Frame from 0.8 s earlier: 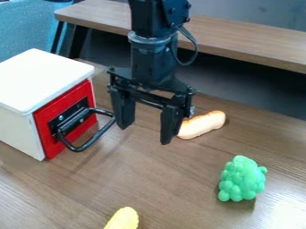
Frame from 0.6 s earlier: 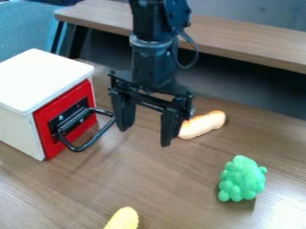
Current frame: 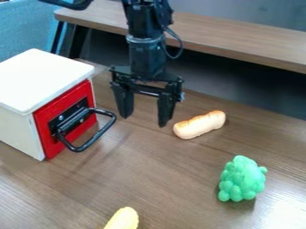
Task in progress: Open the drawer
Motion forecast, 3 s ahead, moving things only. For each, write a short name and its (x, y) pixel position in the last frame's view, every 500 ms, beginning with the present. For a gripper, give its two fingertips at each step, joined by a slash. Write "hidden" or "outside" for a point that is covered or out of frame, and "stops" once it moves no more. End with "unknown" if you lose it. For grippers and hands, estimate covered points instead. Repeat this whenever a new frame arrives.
red-fronted wooden drawer with black handle: (49, 111) (49, 111) (49, 111) (49, 111) (61, 116) (75, 122) (88, 127)
black robot gripper: (126, 117)/(162, 126) (101, 115)/(133, 128) (92, 124)/(121, 136) (96, 139)/(124, 150) (112, 150)/(139, 163) (129, 158)/(156, 172) (144, 164)/(171, 180)

